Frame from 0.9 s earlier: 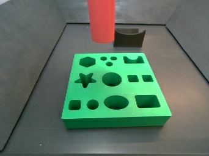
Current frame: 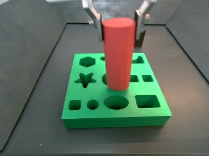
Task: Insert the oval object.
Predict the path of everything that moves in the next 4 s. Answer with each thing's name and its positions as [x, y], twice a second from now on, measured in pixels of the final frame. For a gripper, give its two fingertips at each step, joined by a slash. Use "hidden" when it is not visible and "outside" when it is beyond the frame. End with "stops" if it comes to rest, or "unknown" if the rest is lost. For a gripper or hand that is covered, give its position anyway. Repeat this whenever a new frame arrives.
red oval peg: [119, 53] [117, 68] [112, 70] [121, 74] [117, 72] [117, 73] [121, 80] [122, 86] [123, 89]
gripper: [128, 36]/[107, 37] [126, 51]/[103, 54] [120, 53]/[98, 58] [134, 58]/[111, 63] [126, 55]/[103, 60] [127, 56]/[104, 61] [130, 66]/[109, 70] [131, 73]/[111, 76] [133, 77]/[114, 80]

